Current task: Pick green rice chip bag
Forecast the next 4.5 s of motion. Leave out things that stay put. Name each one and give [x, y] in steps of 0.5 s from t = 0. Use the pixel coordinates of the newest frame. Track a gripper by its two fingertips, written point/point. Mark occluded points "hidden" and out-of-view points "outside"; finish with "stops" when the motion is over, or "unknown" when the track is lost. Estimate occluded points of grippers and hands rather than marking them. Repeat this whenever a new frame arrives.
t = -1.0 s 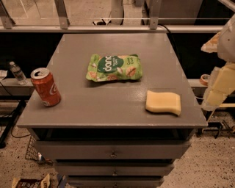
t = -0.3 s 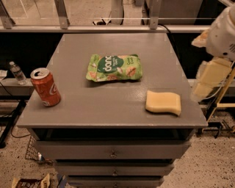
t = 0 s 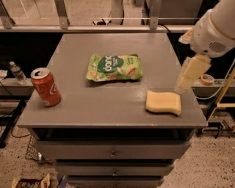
green rice chip bag: [114, 68] [114, 68] [114, 68] [114, 68] [114, 68] [114, 68] [115, 68] [115, 67] [121, 64] [122, 52]
robot gripper: [179, 91]/[180, 40] [161, 85]/[164, 40] [152, 82]/[156, 41] [145, 80]/[146, 42] [137, 78]/[136, 42] [132, 77]/[130, 44] [131, 76]/[130, 49] [130, 76]/[131, 55] [135, 71]/[136, 55] [137, 60]/[139, 44]

